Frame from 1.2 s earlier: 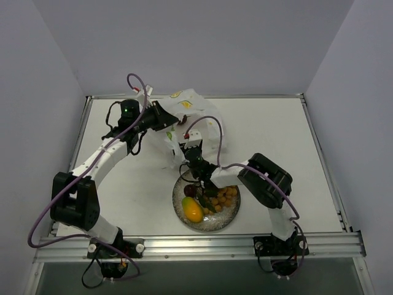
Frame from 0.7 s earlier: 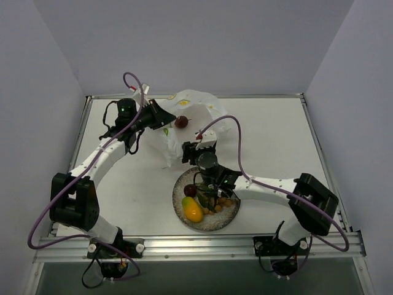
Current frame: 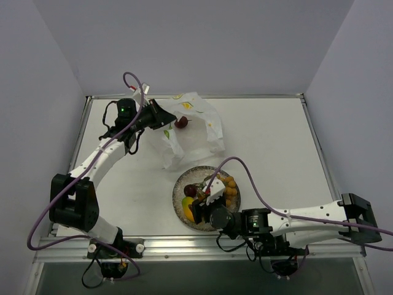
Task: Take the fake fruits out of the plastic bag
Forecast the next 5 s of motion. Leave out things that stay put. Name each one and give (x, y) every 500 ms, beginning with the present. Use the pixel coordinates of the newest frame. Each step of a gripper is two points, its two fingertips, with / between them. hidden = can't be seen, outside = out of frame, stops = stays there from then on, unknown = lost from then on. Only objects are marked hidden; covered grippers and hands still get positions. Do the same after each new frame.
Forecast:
robot's left gripper: (176, 117)/(176, 117) (176, 116)/(176, 116) (176, 116)/(176, 116) (176, 116)/(176, 116) (176, 116)/(176, 116) (176, 117)/(176, 117) (179, 116)/(179, 116) (192, 125)/(192, 125) (186, 129)/(186, 129) (185, 130)/(185, 130) (184, 123)/(184, 123)
robot's right gripper: (191, 205)/(203, 197) (202, 221)/(214, 215) (205, 217)/(218, 213) (202, 217)/(219, 212) (203, 212)/(203, 212) (202, 152)/(202, 152) (189, 140)/(190, 140) (175, 134)/(194, 132) (169, 129)/(186, 131) (175, 132)/(184, 133) (185, 129)/(195, 129)

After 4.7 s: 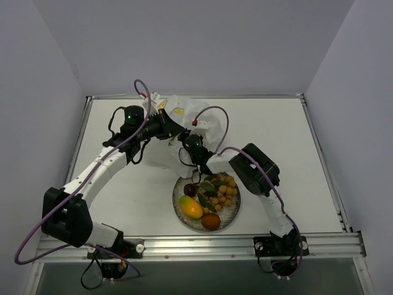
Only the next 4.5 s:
yellow-green fake mango: (191, 207) (191, 207) (190, 207) (190, 207) (186, 207) (182, 208) stops
robot's left gripper: (185, 128)/(185, 128) (184, 120)/(184, 120) (188, 115)/(188, 115) (189, 117)/(189, 117) (190, 119)/(190, 119) (193, 120)/(193, 120) (194, 116)/(202, 117) (168, 100)/(188, 104) (126, 135)/(149, 141) (122, 158)/(144, 162)
robot's right gripper: (180, 135)/(189, 136) (188, 131)/(198, 131) (189, 160)/(198, 156) (196, 196)/(206, 191) (192, 199)/(210, 190) (197, 188)/(216, 179) (232, 172)/(234, 171) (244, 170)/(263, 166) (284, 160)/(296, 162) (266, 158)/(285, 162)

